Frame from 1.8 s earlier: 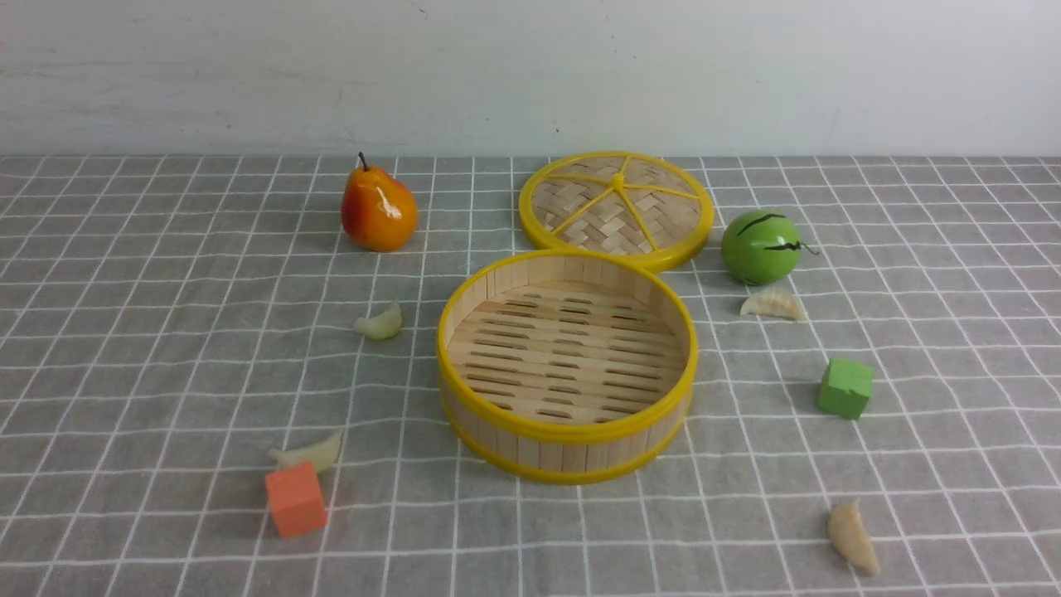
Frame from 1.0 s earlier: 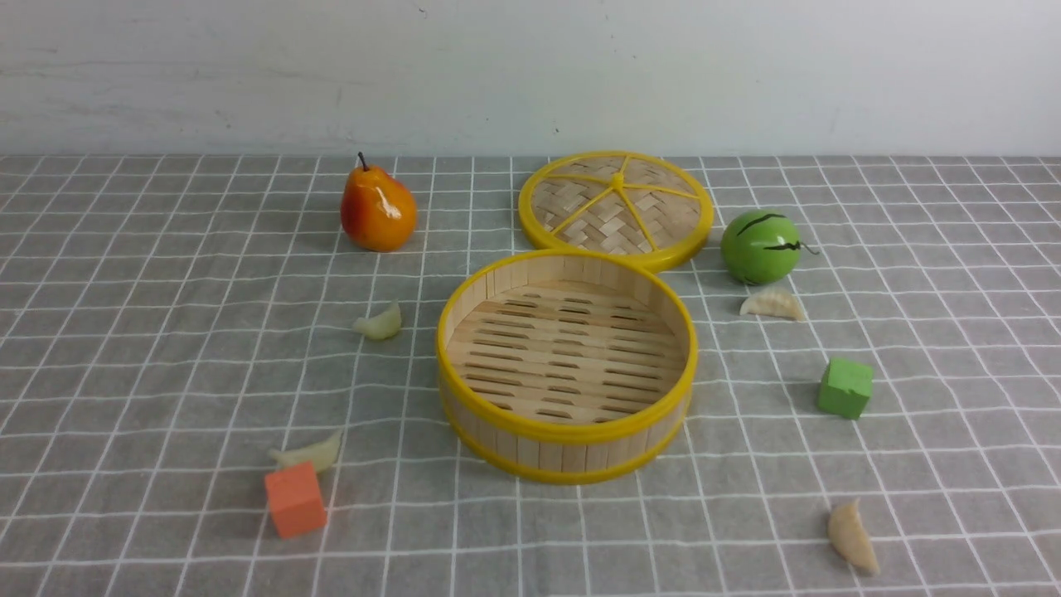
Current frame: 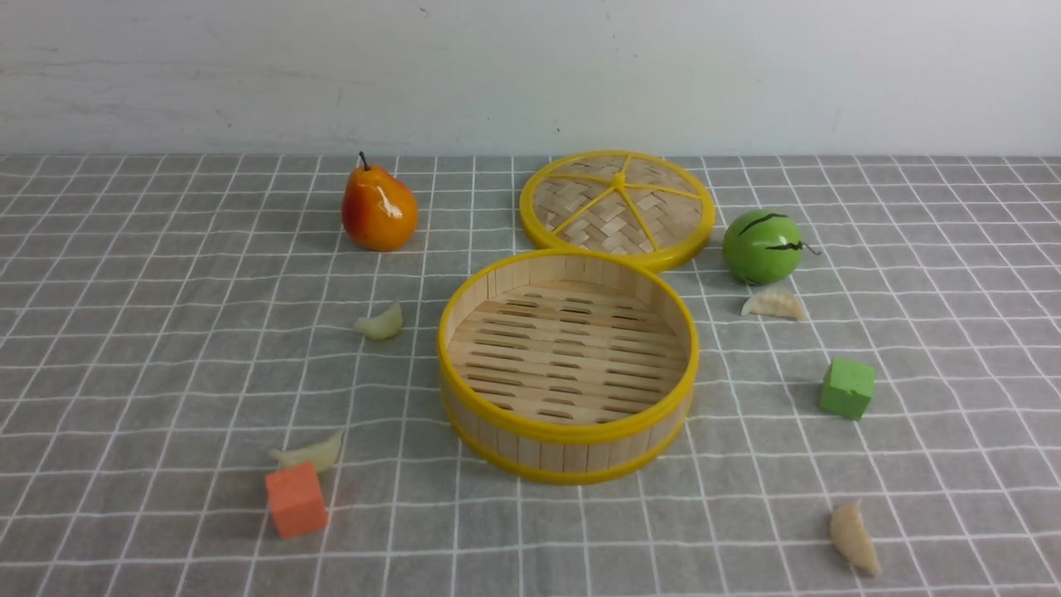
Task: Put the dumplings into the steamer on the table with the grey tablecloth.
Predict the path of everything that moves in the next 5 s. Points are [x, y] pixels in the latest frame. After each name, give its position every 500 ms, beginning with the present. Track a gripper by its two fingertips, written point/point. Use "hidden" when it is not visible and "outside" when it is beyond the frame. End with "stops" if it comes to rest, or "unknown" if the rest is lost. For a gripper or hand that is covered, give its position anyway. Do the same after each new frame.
pale green dumpling: [380, 323] [380, 323] [380, 323] [380, 323] [380, 324] [394, 291] [446, 259] [526, 305] stops
robot's left gripper: outside outside [146, 271]/[146, 271] [364, 257]/[381, 258] [369, 293]/[417, 308] [375, 322]/[402, 330] [522, 264]/[551, 260] [518, 312]/[565, 313] [397, 159]/[455, 167] [300, 416]/[346, 422] [284, 459]/[322, 467]
robot's right gripper: outside outside [991, 428]/[993, 427] [916, 466]/[918, 466] [902, 472]/[904, 471] [862, 476]/[865, 476] [857, 470]/[859, 469] [856, 470]/[859, 469] [858, 491]/[861, 490] [856, 472]/[859, 470] [855, 474]/[860, 472]

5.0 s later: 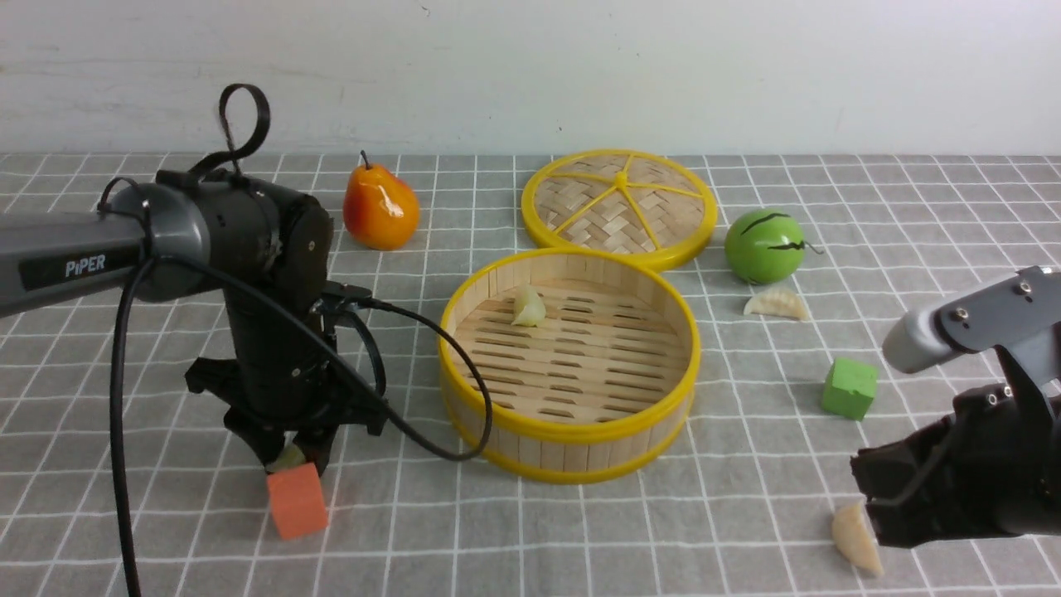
pale green dumpling: [295, 453] [398, 315] [495, 362] [517, 364] stops
cream dumpling: [852, 537] [852, 537] [852, 537] [852, 537] [851, 537] [731, 402] [626, 306] [594, 316] stops
cream dumpling: [774, 305] [774, 305] [774, 305] [774, 305] [774, 305] [774, 305] [774, 305] [774, 305] [774, 305] [765, 302] [732, 266]
robot's left gripper: [284, 459]/[322, 467] [398, 317]/[436, 315] [516, 364]/[551, 370] [484, 282]/[545, 288] [268, 36]/[295, 37] outside outside outside outside [6, 489]/[17, 492] [5, 488]/[20, 491]
robot's right gripper: [855, 474]/[860, 472] [854, 462]/[859, 459] [844, 497]/[851, 493] [850, 497]/[907, 486] [822, 545]/[855, 543] [778, 414]/[802, 413] [586, 308]/[606, 305] [578, 314]/[622, 303] [764, 298]/[808, 284] [744, 319]/[782, 310] [765, 263]/[781, 260]

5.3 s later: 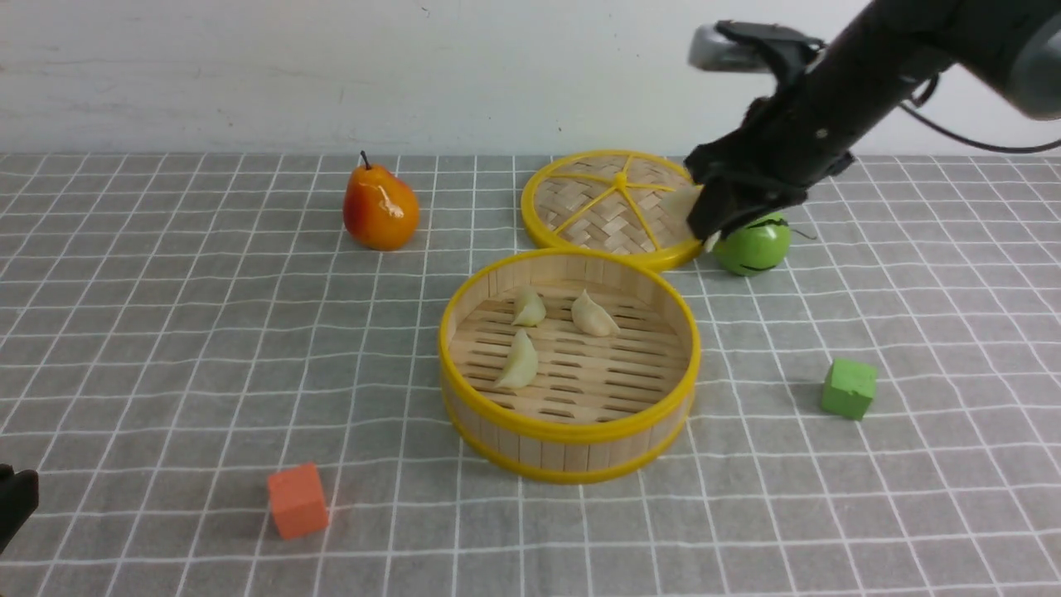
cream dumpling: [696, 217] [602, 365] stops
robot's left gripper: [11, 482]/[26, 486] [10, 482]/[29, 487] [9, 483]/[32, 489] [8, 483]/[33, 489] [6, 483]/[34, 490] [5, 483]/[36, 491] outside/[33, 497] outside/[34, 498] outside/[35, 499] [1, 545]/[40, 555] outside
robot's right gripper: [691, 232]/[708, 230] [596, 382]/[618, 376] [650, 262]/[703, 241] outside [969, 336]/[970, 335] [995, 544]/[997, 543] outside outside stops

